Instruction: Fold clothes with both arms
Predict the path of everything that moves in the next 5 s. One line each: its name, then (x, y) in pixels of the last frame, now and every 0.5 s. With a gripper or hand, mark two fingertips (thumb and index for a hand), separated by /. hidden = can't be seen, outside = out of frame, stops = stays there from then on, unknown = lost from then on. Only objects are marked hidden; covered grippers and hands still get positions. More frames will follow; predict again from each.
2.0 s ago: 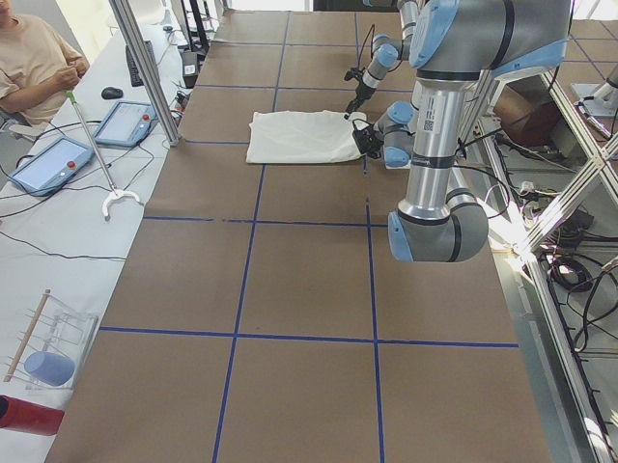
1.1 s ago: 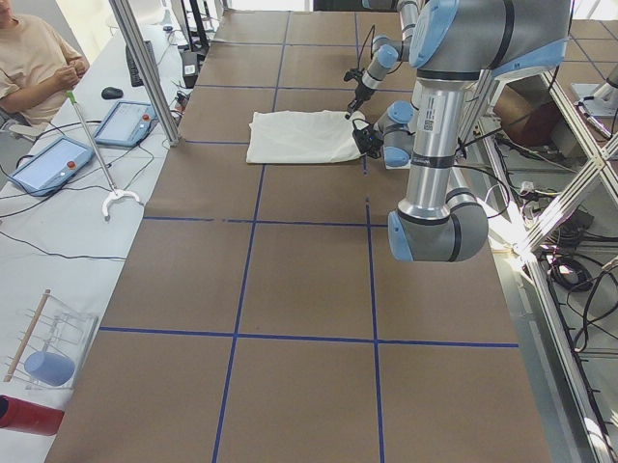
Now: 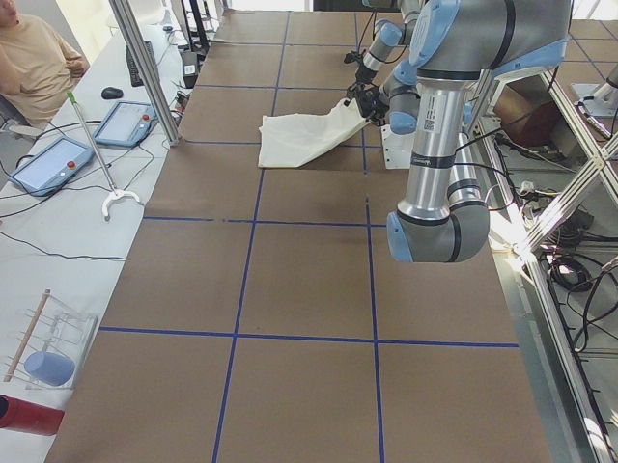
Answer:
cream cloth garment: (309, 135) (312, 140) (315, 145) (310, 146) (304, 146) stops
hand on the left: (14, 79)/(17, 85) (56, 76)/(63, 79) (97, 73)/(108, 75) (105, 78)/(116, 82) (113, 84)/(124, 89) stops
robot's left gripper: (370, 113)/(369, 112) (370, 116)/(369, 115) (343, 124)/(343, 123) (316, 136)/(316, 136) (299, 148)/(299, 147) (292, 153)/(292, 150) (290, 153)/(290, 135) stops
robot's right gripper: (348, 101)/(348, 100) (348, 106)/(349, 106) (326, 112)/(326, 112) (309, 119)/(310, 119) (299, 124)/(299, 124) (297, 124)/(298, 123) (297, 125)/(303, 117) (313, 132)/(316, 121) (314, 137)/(315, 124) (297, 131)/(298, 116) (260, 121)/(264, 106)

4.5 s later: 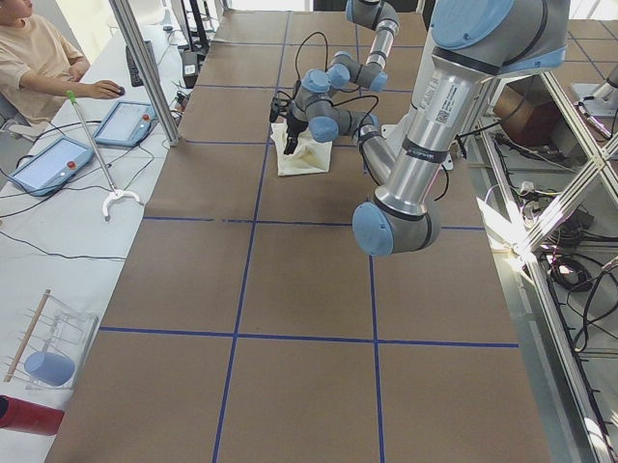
robot's left gripper: (285, 154)/(288, 135) (286, 154)/(288, 135) (287, 153)/(290, 134) (291, 156)/(297, 136) (301, 163)/(311, 144) (314, 164)/(324, 145) (326, 158)/(337, 139) (337, 157)/(350, 138) (344, 151)/(353, 130) (337, 145)/(340, 123) (331, 152)/(332, 130)
robot's right gripper: (299, 132)/(300, 117) (262, 122)/(265, 106) (255, 117)/(259, 104) (256, 112)/(259, 100) (256, 111)/(259, 99) (256, 110)/(260, 98) stops

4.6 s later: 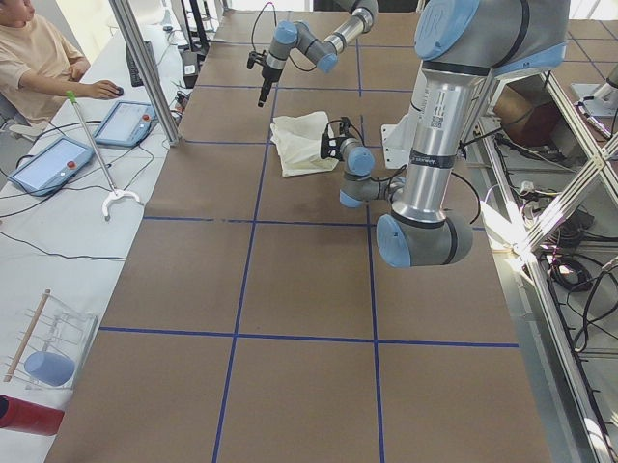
hand on the left: (111, 86)/(121, 92) (113, 85)/(123, 90) (114, 84)/(124, 90) (112, 85)/(123, 90) (111, 86)/(122, 91) (111, 86)/(122, 91) (111, 86)/(121, 90) (109, 84)/(120, 89) (107, 83)/(118, 87) (94, 76)/(103, 81) (80, 67)/(87, 74)
robot's left gripper: (335, 146)/(337, 124) (331, 155)/(331, 133) (331, 161)/(332, 139) (332, 156)/(332, 134) (322, 140)/(323, 117) (306, 146)/(310, 122) (305, 148)/(309, 124) stops
robot's right gripper: (260, 107)/(263, 96) (260, 107)/(263, 95) (261, 106)/(264, 95) (261, 107)/(265, 95) (271, 115)/(273, 103) (280, 124)/(283, 113) (278, 124)/(279, 119) (276, 125)/(278, 118) (274, 126)/(276, 121) (270, 121)/(271, 120) (263, 116)/(264, 115)

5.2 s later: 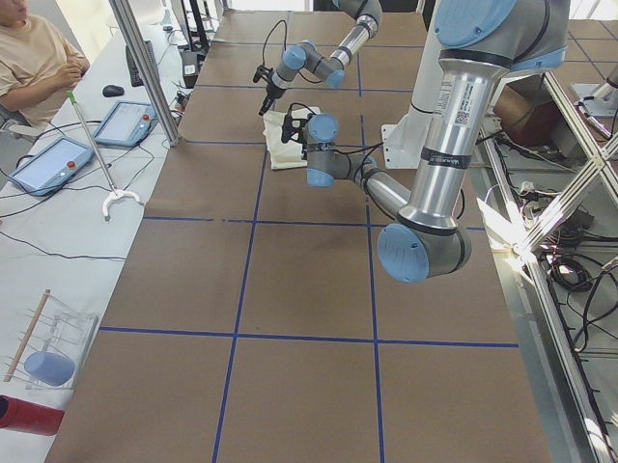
robot's left gripper: (304, 151)/(308, 127) (286, 149)/(289, 126) (273, 157)/(277, 135) (263, 156)/(270, 136) (267, 151)/(275, 138) (269, 153)/(276, 141) (269, 154)/(272, 150) (265, 155)/(265, 154) (262, 165)/(262, 165) (261, 172)/(261, 172) (244, 184)/(254, 168)
robot's right gripper: (261, 115)/(263, 113) (253, 103)/(257, 92) (253, 86)/(254, 77) stops

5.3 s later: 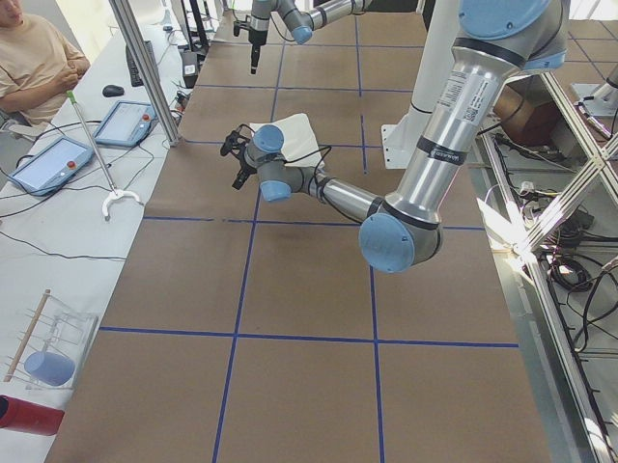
robot's left gripper: (237, 184)/(250, 164) (231, 190)/(251, 175) (219, 239)/(244, 220) (234, 296)/(253, 267) (270, 338)/(284, 303) (281, 342)/(292, 306) (282, 338)/(290, 301) (281, 339)/(291, 304) (282, 346)/(292, 311) stops
robot's right gripper: (253, 72)/(253, 63) (258, 39)/(256, 30) (277, 15)/(275, 7) (300, 10)/(300, 3) (311, 12)/(311, 4) stops

